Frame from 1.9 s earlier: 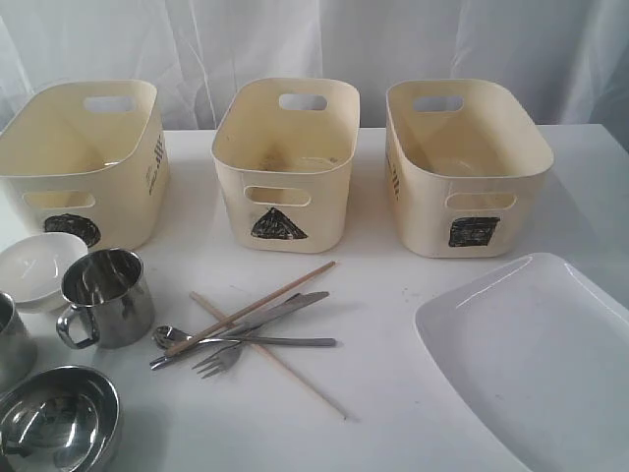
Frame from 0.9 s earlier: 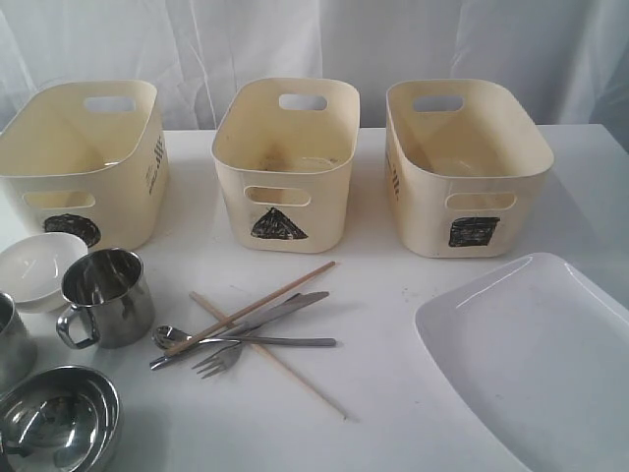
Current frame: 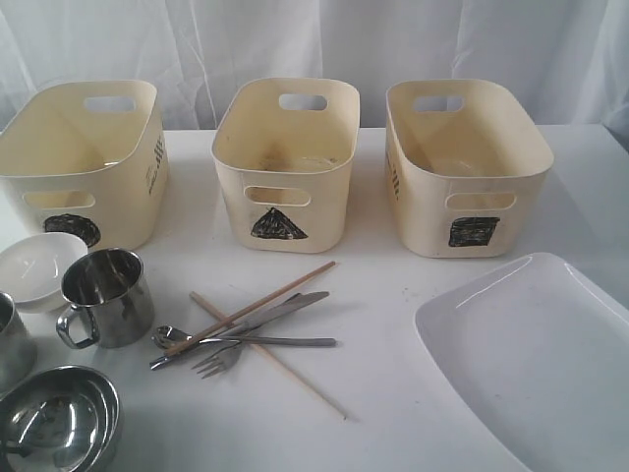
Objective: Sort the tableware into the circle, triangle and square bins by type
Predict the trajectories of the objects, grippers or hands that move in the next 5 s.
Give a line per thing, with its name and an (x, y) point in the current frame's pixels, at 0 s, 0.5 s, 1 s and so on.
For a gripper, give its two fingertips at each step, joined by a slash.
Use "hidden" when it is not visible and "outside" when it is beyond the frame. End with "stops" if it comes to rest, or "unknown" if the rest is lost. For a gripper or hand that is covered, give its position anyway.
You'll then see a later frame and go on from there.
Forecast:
steel mug: (108, 298) (108, 298) (108, 298) (108, 298) (108, 298) (108, 298) (109, 298) (113, 299) (114, 287) (75, 192) (59, 84)
robot's left gripper: outside (3, 304)/(7, 303) outside/(5, 209) outside/(55, 195) (33, 272)/(92, 253) (24, 226)/(85, 222) (40, 219)/(101, 211) (64, 226)/(116, 224) (84, 225)/(92, 225) (46, 148)/(55, 148) outside

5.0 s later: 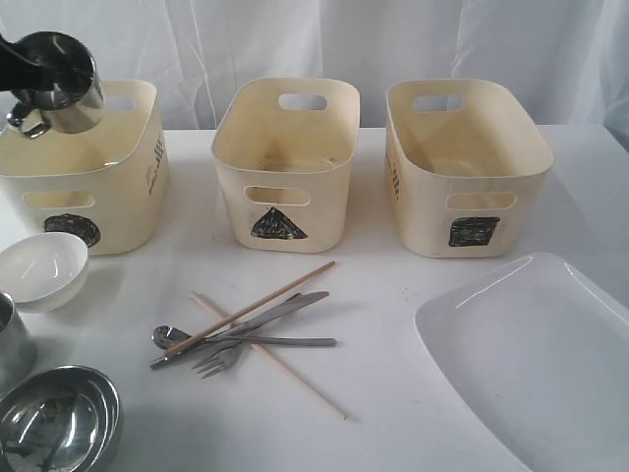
steel mug: (59, 84) (91, 121) (97, 150) (90, 165) stops
small white bowl: (39, 272) (39, 272) (39, 272) (39, 272) (39, 272) (39, 272) (39, 272) (39, 272) (43, 287) (29, 250) (13, 120)
steel mug: (4, 341) (4, 341) (4, 341) (4, 341) (4, 341) (4, 341) (4, 341) (4, 341) (2, 353) (0, 364) (0, 368)
robot's left gripper: outside (69, 37)/(78, 39) (45, 39)/(104, 53) outside outside outside outside/(28, 171) outside/(53, 200) (27, 236)/(38, 233) outside/(6, 216) outside

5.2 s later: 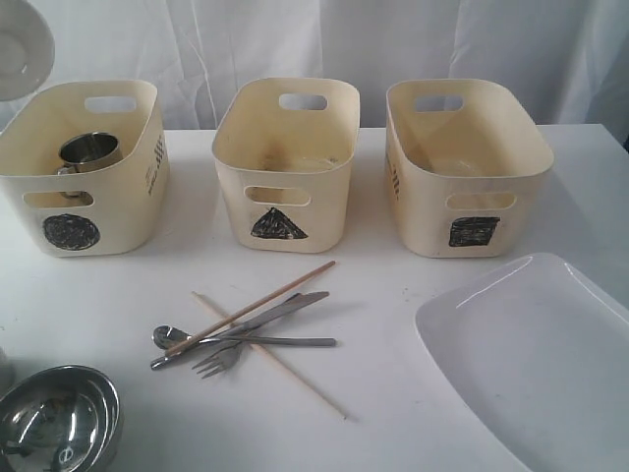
small white bowl: (8, 47) (78, 99) (69, 199) (68, 202) stops
steel mug: (0, 368) (0, 368) (0, 368) (0, 368) (0, 368) (0, 368) (0, 368) (0, 364) (2, 349) (5, 266) (26, 168)
robot's left gripper: outside (52, 15)/(60, 15) outside outside/(12, 45) outside outside outside outside/(7, 254) outside/(13, 268) outside outside

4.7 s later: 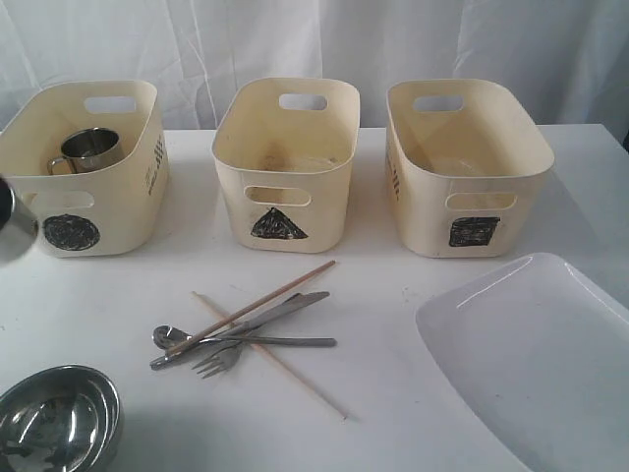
steel mug: (4, 219) (41, 133) (64, 95) (67, 140) (72, 177) (74, 176) stops
steel bowl: (55, 425) (55, 425) (55, 425) (55, 425) (55, 425) (55, 425) (55, 425) (55, 425) (55, 425) (65, 424) (46, 224)
robot's left gripper: outside outside (56, 2)/(63, 1) outside outside outside outside outside/(35, 323) outside/(44, 334) (21, 366)/(51, 362) (38, 299)/(52, 296)

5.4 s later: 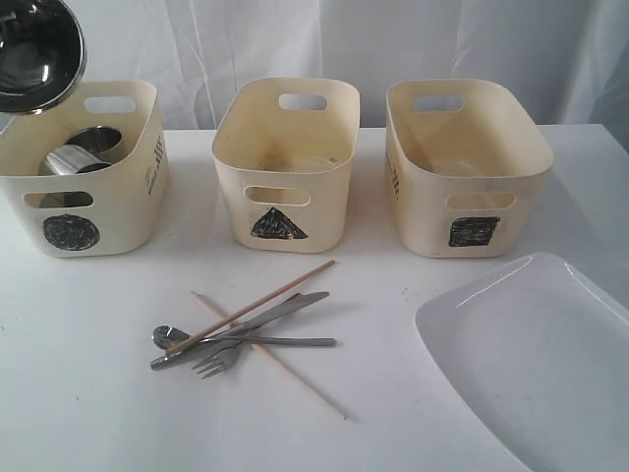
steel bowl: (27, 53) (83, 104) (84, 112) (81, 118) stops
robot's left gripper: outside (55, 20)/(68, 21) outside outside outside outside outside outside outside outside outside

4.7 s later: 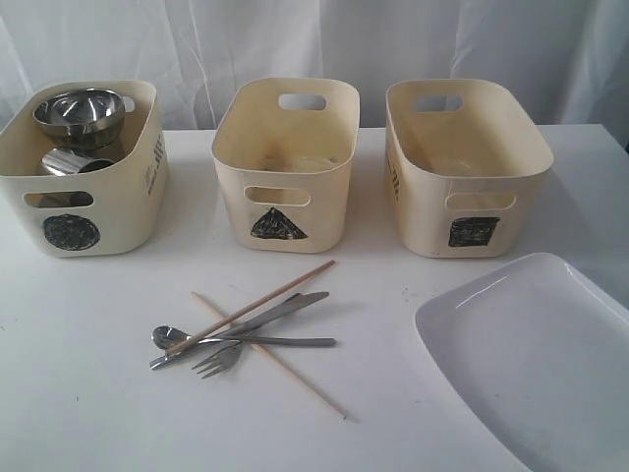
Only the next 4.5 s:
robot's right gripper: outside outside outside outside (404, 78)/(405, 78) (335, 151)/(335, 151) (317, 259)/(317, 258) (251, 342)/(255, 302) (239, 364)/(245, 318) (254, 368)/(259, 313)

